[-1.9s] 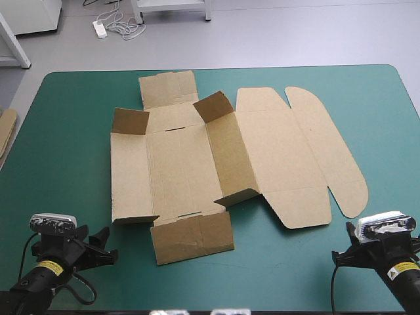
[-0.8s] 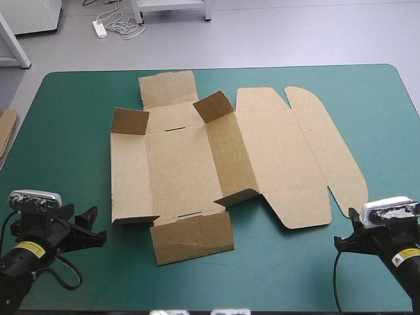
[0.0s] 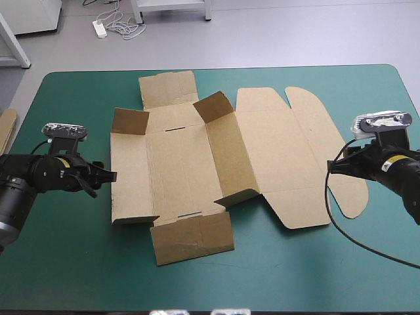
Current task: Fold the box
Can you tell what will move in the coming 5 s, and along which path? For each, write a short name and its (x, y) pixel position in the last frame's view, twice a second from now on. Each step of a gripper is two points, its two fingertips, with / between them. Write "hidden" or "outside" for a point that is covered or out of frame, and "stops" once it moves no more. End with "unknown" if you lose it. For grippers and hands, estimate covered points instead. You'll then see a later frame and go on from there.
brown cardboard box: (233, 163) (233, 163) (233, 163) (233, 163) (231, 167) (226, 186) (212, 194) (213, 181) (241, 180) (243, 182) (244, 182)
left gripper: (83, 164)/(102, 163) (84, 170)/(97, 173) (108, 181)/(120, 186) (126, 187)/(134, 188) (129, 185)/(132, 184) (125, 153)/(127, 150) (144, 116)/(147, 117) (166, 93)/(167, 95) (199, 101)/(201, 105) (204, 105)/(206, 108) (207, 107)/(208, 110)
right gripper: (345, 148)/(370, 147) (341, 142)/(365, 140) (339, 142)/(363, 140) (339, 142)/(362, 141) (338, 144)/(362, 142) (337, 145)/(361, 143) (337, 145)/(361, 143) (341, 135)/(366, 133) (366, 102)/(389, 101) (356, 72)/(374, 73) (339, 59)/(355, 61)

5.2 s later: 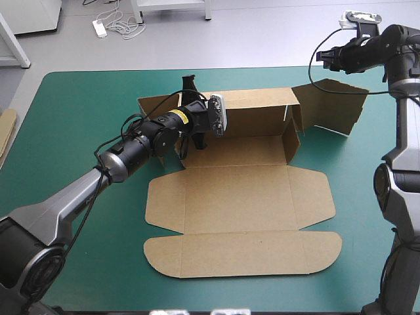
brown cardboard box: (244, 182) (244, 183) (241, 185) (239, 187) (238, 188) (238, 188) (238, 188) stops
right gripper: (327, 62)/(344, 64) (321, 77)/(337, 78) (312, 103)/(324, 103) (303, 130)/(311, 129) (298, 146)/(305, 141) (292, 141)/(309, 131) (287, 134)/(308, 121) (284, 136)/(304, 124) (283, 133)/(306, 121) (283, 129)/(303, 119) (283, 125)/(298, 119)

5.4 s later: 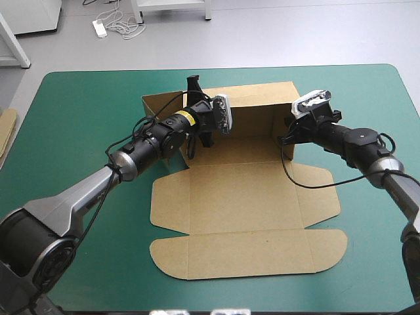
brown cardboard box: (241, 186) (240, 186) (239, 202) (249, 205) (245, 201) (263, 195) (270, 206) stops
left gripper: (212, 106)/(213, 110) (211, 109)/(213, 112) (220, 123)/(223, 132) (238, 120)/(243, 148) (66, 64)/(83, 67) (60, 96)/(73, 99) (55, 109)/(63, 113) (54, 111)/(62, 115) (66, 116)/(73, 118) (77, 116)/(84, 118) (78, 118)/(84, 120)
right gripper: (284, 121)/(293, 119) (287, 119)/(294, 118) (274, 125)/(280, 123) (274, 125)/(281, 123) (281, 125)/(288, 123) (305, 110)/(311, 109) (305, 120)/(311, 118) (295, 106)/(314, 103) (313, 76)/(334, 75) (330, 115)/(355, 112) (302, 125)/(322, 122)

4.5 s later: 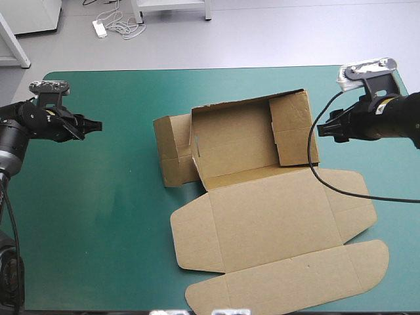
brown cardboard box: (271, 203) (271, 203) (269, 198) (246, 177) (241, 171) (241, 171) (241, 171) (245, 167) (252, 151) (248, 127) (242, 132)
left gripper: (77, 116)/(84, 118) (77, 118)/(84, 120) (78, 120)/(85, 122) (79, 122)/(85, 124) (79, 123)/(85, 125) (79, 124)/(86, 126) (79, 124)/(86, 126) (79, 125)/(85, 127) (73, 123)/(79, 125) (81, 111)/(86, 114) (129, 98)/(130, 101)
right gripper: (331, 114)/(356, 112) (302, 125)/(323, 122) (300, 123)/(309, 121) (291, 108)/(298, 107) (288, 88)/(305, 88) (282, 87)/(304, 86) (285, 103)/(303, 102) (288, 100)/(301, 100) (299, 78)/(306, 78) (310, 49)/(316, 48) (305, 42)/(311, 40)

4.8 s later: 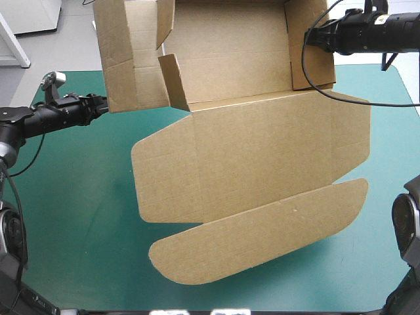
brown cardboard box: (240, 131) (246, 133) (252, 134) (256, 135) (257, 137) (258, 139) (252, 140) (239, 143) (235, 153) (230, 163) (226, 174)
left gripper: (119, 100)/(120, 104) (151, 92)/(151, 96) (172, 84)/(173, 87) (180, 73)/(181, 77) (189, 65)/(189, 68) (194, 67)/(194, 72) (189, 72)/(192, 76) (174, 85)/(183, 88) (171, 91)/(180, 93) (168, 98)/(178, 99) (168, 106)/(177, 107)
right gripper: (306, 37)/(312, 35) (301, 52)/(307, 50) (298, 61)/(305, 60) (300, 62)/(306, 61) (299, 63)/(306, 62) (297, 65)/(304, 63) (293, 67)/(300, 65) (286, 73)/(292, 71) (280, 81)/(287, 80) (275, 90)/(281, 89) (271, 102)/(278, 101)

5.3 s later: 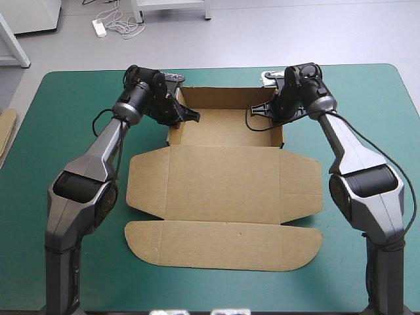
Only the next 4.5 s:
brown cardboard box: (224, 182) (223, 183) (222, 183) (222, 183) (222, 183) (222, 183) (222, 183) (223, 183) (245, 182) (267, 180)
left gripper: (173, 114)/(180, 116) (171, 112)/(182, 112) (170, 109)/(184, 109) (167, 106)/(185, 104) (135, 73)/(157, 72) (99, 121)/(125, 122) (63, 168)/(93, 172) (29, 213)/(63, 218) (27, 212)/(61, 218) (24, 211)/(58, 217)
right gripper: (272, 115)/(279, 114) (271, 112)/(283, 111) (270, 108)/(287, 108) (270, 104)/(292, 103) (296, 75)/(321, 73) (285, 86)/(309, 84) (274, 96)/(298, 95) (265, 106)/(288, 105) (287, 108)/(303, 107) (309, 110)/(318, 110)

